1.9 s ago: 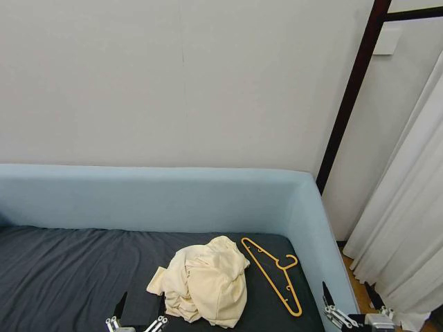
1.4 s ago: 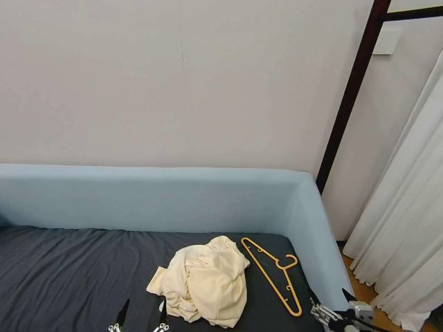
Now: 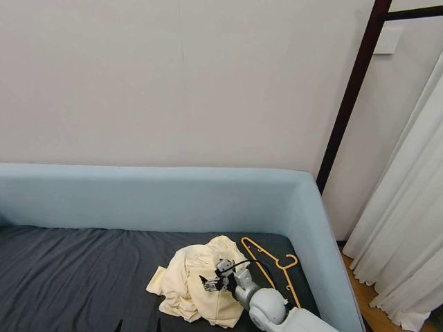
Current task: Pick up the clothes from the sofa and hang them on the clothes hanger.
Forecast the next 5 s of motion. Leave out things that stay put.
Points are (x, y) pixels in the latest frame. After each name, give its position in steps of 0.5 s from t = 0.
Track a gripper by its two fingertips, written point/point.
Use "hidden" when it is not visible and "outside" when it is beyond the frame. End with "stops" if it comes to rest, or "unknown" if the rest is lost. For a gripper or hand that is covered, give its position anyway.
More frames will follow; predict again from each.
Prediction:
cream shirt: (204, 281) (204, 281) (204, 281) (206, 282) (210, 284) (213, 286) stops
robot's left gripper: (122, 323)/(157, 321) (118, 319)/(153, 316) (116, 318)/(152, 314) (117, 316)/(152, 311) (115, 307)/(149, 302) (117, 300)/(150, 296) (124, 270)/(151, 270) (114, 262)/(141, 262) (151, 254)/(171, 255) (169, 251)/(187, 249) (176, 259)/(191, 259)
robot's right gripper: (219, 260)/(201, 275) (211, 264)/(197, 278) (206, 271)/(202, 276) (209, 273)/(208, 273) (244, 269)/(244, 269) (265, 276)/(264, 276) (277, 299)/(276, 302) (277, 300)/(271, 321) (289, 290)/(272, 315) (299, 291)/(281, 315) (303, 290)/(285, 313)

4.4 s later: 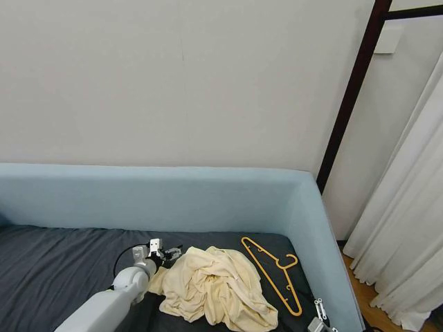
cream shirt: (213, 288) (213, 288) (213, 288) (210, 286) (208, 284) (207, 284) (206, 284) (206, 284) (206, 283) (206, 275) (209, 250)
robot's left gripper: (163, 248)/(181, 245) (175, 259)/(192, 258) (179, 260)/(186, 259) (178, 257)/(178, 257) (161, 245)/(161, 245) (163, 245)/(164, 245) (165, 247)/(165, 247) (164, 247)/(164, 247) (165, 247)/(165, 247) (165, 219)/(165, 219) (159, 176)/(159, 176)
robot's right gripper: (299, 292)/(281, 316) (304, 289)/(285, 312) (304, 287)/(285, 310) (303, 286)/(283, 306) (279, 296)/(256, 288) (266, 304)/(248, 289) (260, 303)/(245, 292) (254, 301)/(247, 295) (251, 297)/(251, 297) (262, 265)/(262, 265) (276, 210)/(276, 210)

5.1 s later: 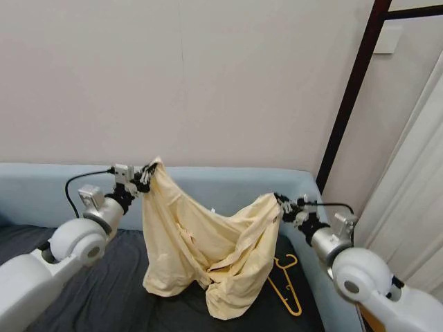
cream shirt: (209, 246) (202, 207) (197, 208) (194, 236) (190, 264) (189, 281) (190, 282) stops
robot's left gripper: (154, 162)/(154, 162) (139, 116)/(139, 116) (132, 114)/(133, 114) (129, 143)/(129, 143) (142, 196)/(142, 196) (142, 210)/(142, 210) (142, 213)/(142, 213) (143, 222)/(143, 222) (141, 226)/(141, 226) (143, 225)/(143, 225) (146, 226)/(146, 226)
robot's right gripper: (277, 193)/(276, 193) (278, 125)/(278, 125) (279, 119)/(279, 119) (272, 161)/(272, 161) (244, 227)/(244, 227) (240, 266)/(238, 267) (259, 269)/(244, 273) (287, 272)/(266, 274) (291, 267)/(272, 268) (292, 274)/(280, 274) (288, 275)/(286, 275)

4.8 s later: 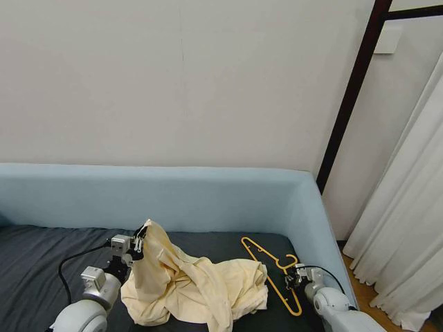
cream shirt: (191, 284) (191, 284) (192, 283) (190, 278) (190, 279) (192, 283) (195, 284) (197, 283) (199, 282) (201, 281) (202, 280)
orange clothes hanger: (275, 273) (274, 273) (287, 243) (253, 257) (225, 275) (217, 270) (215, 259) (223, 249) (221, 248) stops
robot's left gripper: (145, 226)/(145, 226) (146, 226)/(147, 226) (150, 221)/(150, 221) (151, 200)/(151, 200) (159, 210)/(160, 210) (164, 220)/(164, 220) (181, 220)/(181, 220) (191, 221)/(191, 221) (201, 222)/(201, 222) (212, 212)/(212, 212) (223, 226)/(223, 226)
robot's right gripper: (290, 274)/(284, 275) (287, 273)/(286, 273) (302, 241)/(300, 242) (276, 247)/(275, 247) (249, 280)/(248, 281) (243, 270)/(242, 271) (235, 262)/(234, 263) (247, 248)/(246, 248) (240, 248)/(239, 249) (243, 250)/(242, 251) (244, 241)/(243, 242)

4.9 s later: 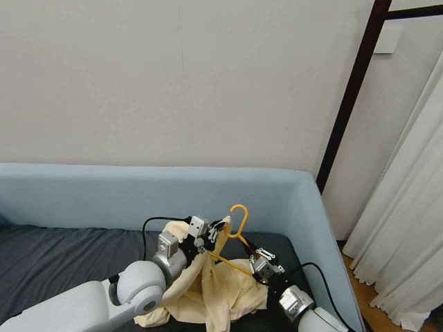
cream shirt: (202, 280) (201, 278) (201, 277) (201, 276) (201, 276) (200, 278) (199, 281) (197, 283) (195, 286) stops
orange clothes hanger: (224, 244) (217, 250) (222, 246) (228, 241) (231, 238) (224, 239) (218, 241) (212, 245) (206, 251) (202, 249) (192, 241)
robot's left gripper: (223, 223)/(223, 223) (231, 213)/(231, 213) (229, 231)/(230, 232) (222, 239)/(236, 251) (194, 219)/(217, 239) (179, 209)/(197, 231) (171, 220)/(182, 247) (173, 227)/(182, 247) (177, 244)/(179, 250) (179, 251)/(180, 253) (170, 242)/(171, 243)
robot's right gripper: (245, 241)/(244, 242) (240, 249)/(239, 250) (241, 245)/(240, 246) (247, 241)/(246, 241) (257, 233)/(256, 234) (248, 231)/(247, 232) (234, 233)/(234, 234) (231, 235)/(230, 236) (223, 241)/(223, 242) (223, 242)/(222, 244) (234, 234)/(226, 246)

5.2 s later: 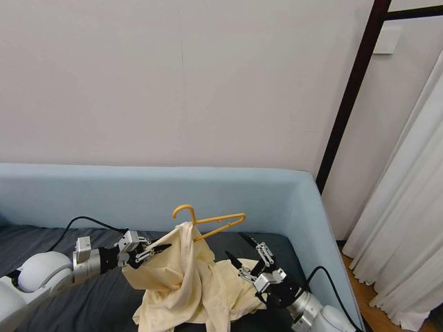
cream shirt: (192, 282) (192, 284) (188, 283) (188, 283) (189, 284) (189, 284) (189, 284) (188, 283) (190, 279) (198, 276) (203, 274)
orange clothes hanger: (186, 236) (189, 241) (178, 239) (176, 241) (178, 243) (180, 245) (181, 245) (178, 243) (178, 239) (182, 246) (190, 251)
robot's left gripper: (168, 243)/(168, 244) (168, 247)/(169, 248) (157, 245)/(157, 247) (157, 247)/(157, 249) (161, 252)/(161, 254) (160, 252)/(161, 254) (161, 252)/(162, 254) (158, 250)/(158, 252) (155, 244)/(155, 246) (156, 248)/(156, 250) (160, 250)/(160, 252)
robot's right gripper: (243, 235)/(230, 253) (253, 276)/(242, 305) (249, 289)/(231, 309) (229, 311)/(210, 323) (236, 314)/(218, 322) (228, 314)/(217, 318) (222, 313)/(222, 313) (237, 292)/(236, 292) (266, 251)/(266, 251) (273, 221)/(273, 221) (270, 209)/(270, 209)

